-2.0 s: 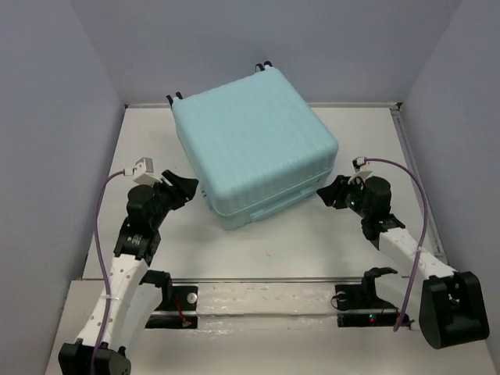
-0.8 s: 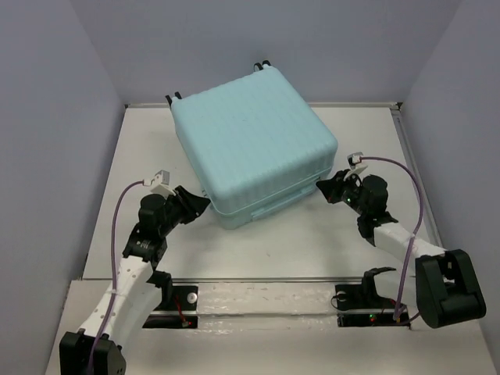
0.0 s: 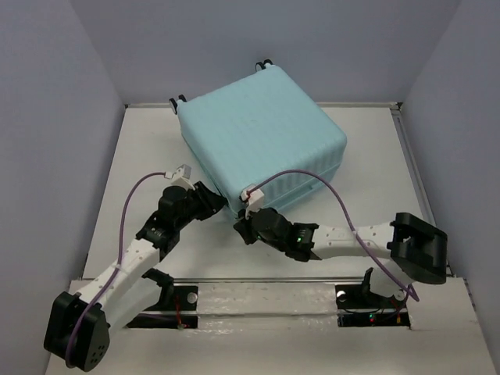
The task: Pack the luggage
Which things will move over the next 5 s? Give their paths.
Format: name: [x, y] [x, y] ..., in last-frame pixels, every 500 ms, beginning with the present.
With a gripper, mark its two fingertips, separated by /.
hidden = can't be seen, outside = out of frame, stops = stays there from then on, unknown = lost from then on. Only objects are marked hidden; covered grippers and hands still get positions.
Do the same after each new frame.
robot's left gripper: [221, 202]/[227, 199] [194, 193]/[217, 185] [164, 125]/[182, 111] [174, 117]/[188, 102] [179, 111]/[189, 97] [183, 94]/[183, 94] [175, 119]/[175, 119] [164, 122]/[175, 108] [173, 117]/[182, 102] [184, 105]/[192, 88] [186, 102]/[191, 87]
robot's right gripper: [231, 228]/[231, 228] [229, 225]/[229, 225] [223, 260]/[235, 248] [238, 274]/[249, 262] [253, 261]/[267, 251] [291, 218]/[294, 218] [309, 199]/[310, 200] [310, 186]/[315, 187] [304, 203]/[309, 203] [302, 207]/[308, 207] [299, 212]/[310, 211]

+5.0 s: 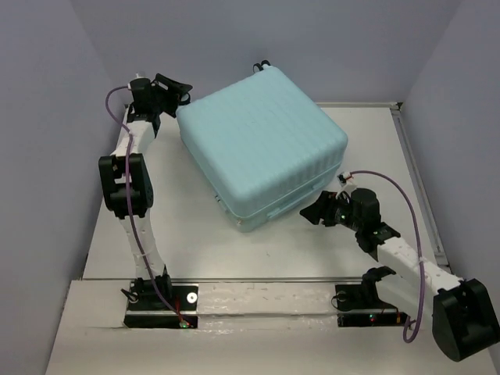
light blue suitcase: [261, 147] [249, 152] [239, 156] [237, 158] [237, 157] [237, 157] [237, 153] [239, 148] [245, 143] stops
robot's left gripper: [186, 102]/[191, 87] [164, 121]/[168, 106] [150, 157]/[155, 142] [147, 169]/[159, 151] [117, 145]/[135, 126] [163, 167]/[164, 166] [215, 211]/[215, 211] [236, 212]/[239, 211] [251, 209]/[254, 209] stops
robot's right gripper: [299, 212]/[310, 211] [299, 199]/[299, 199] [301, 170]/[309, 171] [294, 222]/[298, 220] [280, 234]/[288, 229] [277, 234]/[284, 230] [271, 233]/[280, 228] [280, 216]/[283, 215] [286, 211]/[289, 210] [294, 211]/[307, 210] [295, 204]/[301, 203]

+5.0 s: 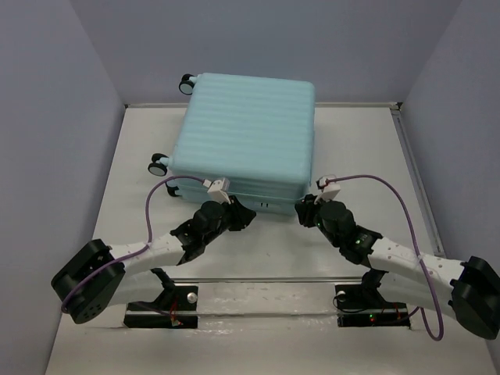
light blue suitcase: [245, 143] [243, 142] [243, 142] [242, 142] [242, 142] [242, 142] [242, 142] [242, 142] [242, 143] [252, 145] [260, 150]
robot's left gripper: [252, 212]/[255, 212] [250, 210]/[253, 210] [255, 204]/[260, 203] [231, 205]/[243, 202] [149, 155]/[169, 137] [141, 164]/[155, 145] [155, 163]/[165, 145] [155, 159]/[160, 146] [156, 159]/[161, 147] [168, 164]/[175, 152] [179, 184]/[184, 175]
robot's right gripper: [295, 204]/[301, 203] [296, 205]/[296, 205] [285, 210]/[285, 210] [283, 211]/[283, 211] [282, 211]/[282, 211] [282, 212]/[282, 212] [282, 212]/[282, 212] [281, 213]/[281, 213] [273, 213]/[273, 213] [223, 208]/[223, 208] [189, 210]/[189, 210]

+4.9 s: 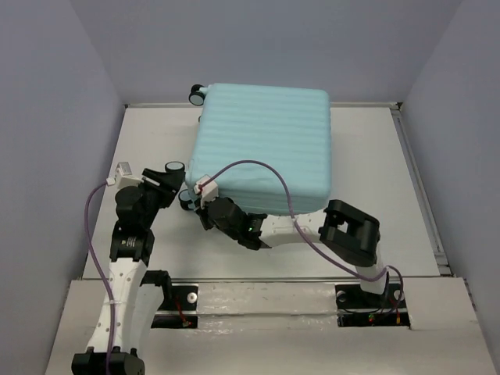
light blue suitcase: [261, 150] [257, 154] [256, 155] [256, 155] [257, 148] [251, 147] [246, 150] [249, 145] [251, 141] stops
robot's left gripper: [178, 182]/[185, 172] [193, 177]/[193, 177] [172, 170]/[184, 164] [181, 161]/[201, 156] [202, 170]/[221, 170] [261, 213]/[272, 218] [269, 215]/[280, 219] [274, 208]/[285, 211] [278, 202]/[289, 204] [279, 201]/[290, 202] [279, 199]/[291, 200]
robot's right gripper: [193, 210]/[193, 210] [194, 246]/[208, 230] [289, 182]/[312, 177] [305, 149]/[329, 151] [299, 122]/[321, 124] [275, 96]/[292, 94] [278, 88]/[295, 86] [298, 194]/[298, 194] [286, 222]/[292, 217] [276, 218]/[282, 213] [275, 214]/[275, 214]

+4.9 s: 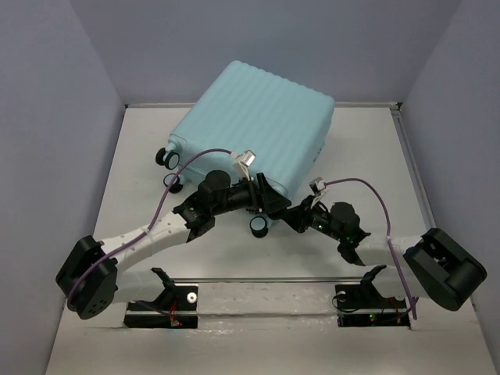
light blue suitcase: [252, 140] [255, 133] [257, 128] [257, 132] [257, 136] [257, 136] [257, 136] [262, 134] [273, 131] [278, 131] [279, 132]
robot's left gripper: [279, 200]/[290, 201] [288, 192]/[300, 190] [288, 180]/[301, 174] [217, 154]/[242, 155] [153, 176]/[181, 169] [159, 161]/[186, 159] [161, 152]/[188, 151] [184, 145]/[191, 146] [192, 148]/[201, 149] [215, 162]/[223, 162] [210, 183]/[232, 184]
robot's right gripper: [278, 212]/[278, 212] [266, 209]/[266, 209] [256, 188]/[256, 188] [262, 214]/[263, 213] [260, 229]/[275, 223] [272, 238]/[289, 231] [273, 243]/[291, 235] [290, 226]/[306, 224] [326, 192]/[328, 192] [344, 169]/[356, 172] [338, 172]/[354, 175]

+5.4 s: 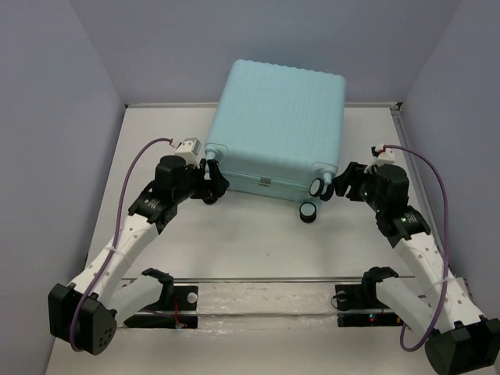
light blue suitcase: [275, 132] [274, 133] [274, 133] [273, 134] [265, 135] [250, 136] stops
robot's left gripper: [204, 183]/[228, 183] [188, 172]/[215, 172] [196, 166]/[220, 169] [204, 166]/[218, 168] [210, 184]/[225, 184] [209, 193]/[224, 191] [219, 195]/[233, 192] [220, 196]/[233, 193] stops
robot's right gripper: [331, 179]/[346, 181] [326, 184]/[341, 185] [323, 187]/[337, 187] [320, 186]/[336, 187] [326, 169]/[326, 169] [321, 160]/[340, 161] [323, 173]/[324, 173] [310, 186]/[320, 185] [305, 187]/[311, 187] [303, 187]/[311, 186] [307, 181]/[309, 180]

